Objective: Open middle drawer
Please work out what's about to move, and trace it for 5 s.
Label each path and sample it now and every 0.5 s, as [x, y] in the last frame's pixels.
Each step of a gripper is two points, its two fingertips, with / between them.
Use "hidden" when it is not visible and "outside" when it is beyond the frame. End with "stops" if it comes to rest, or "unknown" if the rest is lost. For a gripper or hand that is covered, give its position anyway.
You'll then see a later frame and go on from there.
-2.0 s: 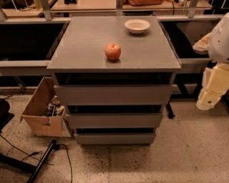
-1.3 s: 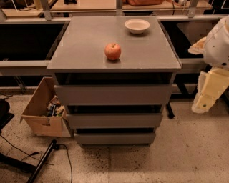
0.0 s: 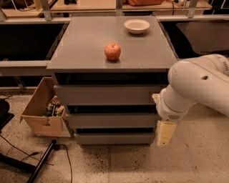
gray drawer: [114, 117] [114, 117] [114, 117] [114, 117] [114, 117] [114, 117] [114, 117] [114, 118] [114, 119] [114, 125] [114, 125]
robot gripper: [153, 96]/[160, 145] [147, 101]/[155, 145] [145, 107]/[153, 144] [143, 109]/[152, 143] [142, 111]/[150, 142] [142, 111]/[148, 141] [142, 111]/[146, 139] [143, 112]/[145, 139] [147, 115]/[146, 139] [150, 120]/[150, 138] [151, 121]/[150, 136]

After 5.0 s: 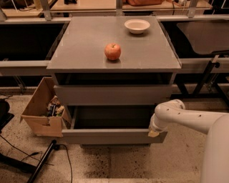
gray drawer: [114, 125] [114, 127] [114, 128] [114, 128] [114, 128] [114, 128] [114, 128] [115, 130] [115, 135] [115, 140] [115, 142]
robot gripper: [151, 121]/[150, 136] [153, 123]/[153, 138] [155, 124]/[154, 140] [155, 125]/[154, 141] [155, 126]/[155, 143] [156, 123]/[156, 150] [156, 120]/[156, 153] [154, 132]/[155, 157] [157, 138]/[156, 155] [159, 144]/[159, 163] [161, 148]/[161, 168]

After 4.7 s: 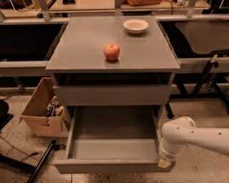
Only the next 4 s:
gray drawer: [114, 141] [115, 143] [115, 145] [116, 148] [116, 150] stops
robot gripper: [160, 147]/[160, 166] [162, 149]/[162, 170] [164, 152]/[164, 174] [167, 157]/[167, 179] [170, 161]/[169, 182] [170, 161]/[169, 182] [170, 161]/[170, 182] [175, 158]/[178, 182] [189, 150]/[196, 182]

